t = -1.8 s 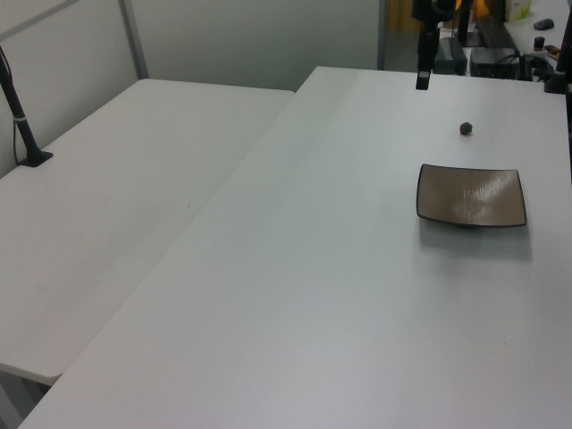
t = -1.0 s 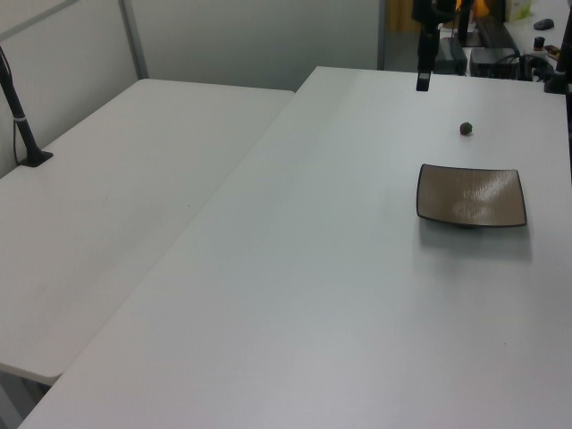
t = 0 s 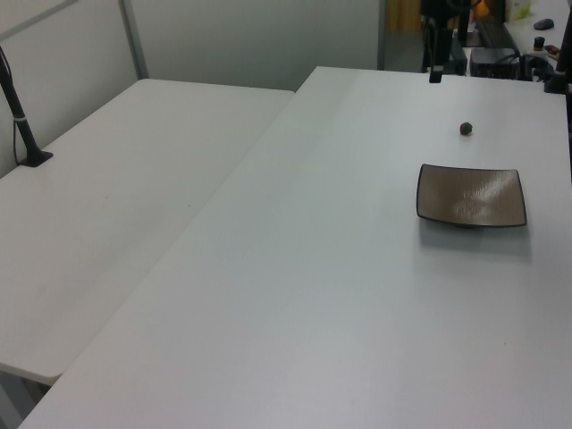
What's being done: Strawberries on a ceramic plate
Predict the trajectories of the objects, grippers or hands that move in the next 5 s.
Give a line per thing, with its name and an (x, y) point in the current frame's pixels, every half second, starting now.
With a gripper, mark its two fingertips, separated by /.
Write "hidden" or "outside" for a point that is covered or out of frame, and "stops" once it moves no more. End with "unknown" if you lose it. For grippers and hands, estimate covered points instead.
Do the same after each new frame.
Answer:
gripper: (428, 68)/(435, 83) (438, 59)/(453, 72) (448, 60)/(468, 71) (458, 60)/(477, 71) (462, 68)/(479, 80) (464, 74)/(479, 87) (459, 86)/(473, 100) (458, 100)/(471, 116) (461, 112)/(473, 128) (461, 120)/(473, 135) (461, 125)/(471, 138)

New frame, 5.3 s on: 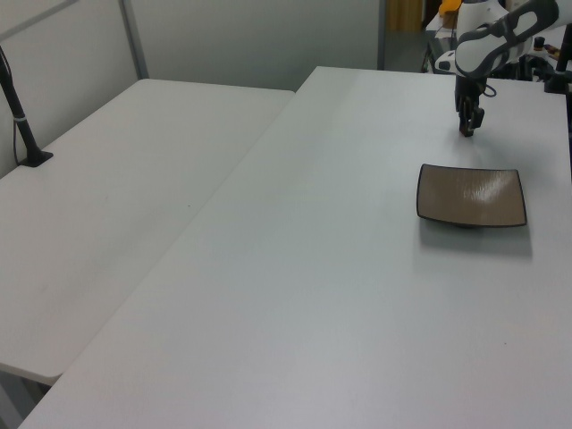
small strawberry: (466, 129) (466, 127) (478, 100) (492, 76) (491, 72) (479, 95) (479, 126) (476, 155) (469, 183) (461, 192) (464, 200)
gripper: (464, 130)/(469, 137) (465, 130)/(470, 136) (476, 105)/(481, 111) (489, 79)/(496, 83) (495, 71)/(502, 75) (477, 97)/(482, 101) (476, 130)/(481, 135) (479, 158)/(483, 165) (470, 182)/(473, 190) (462, 192)/(464, 201) (464, 197)/(465, 207)

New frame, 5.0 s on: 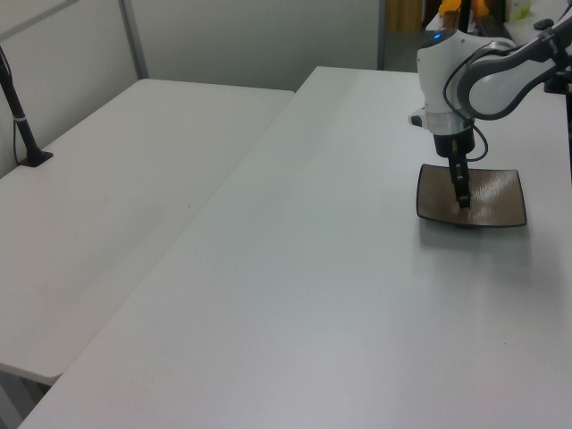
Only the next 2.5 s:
gripper: (464, 197)/(465, 207) (458, 182)/(461, 203) (441, 138)/(443, 159) (432, 95)/(428, 114) (431, 74)/(426, 91) (431, 63)/(423, 77)

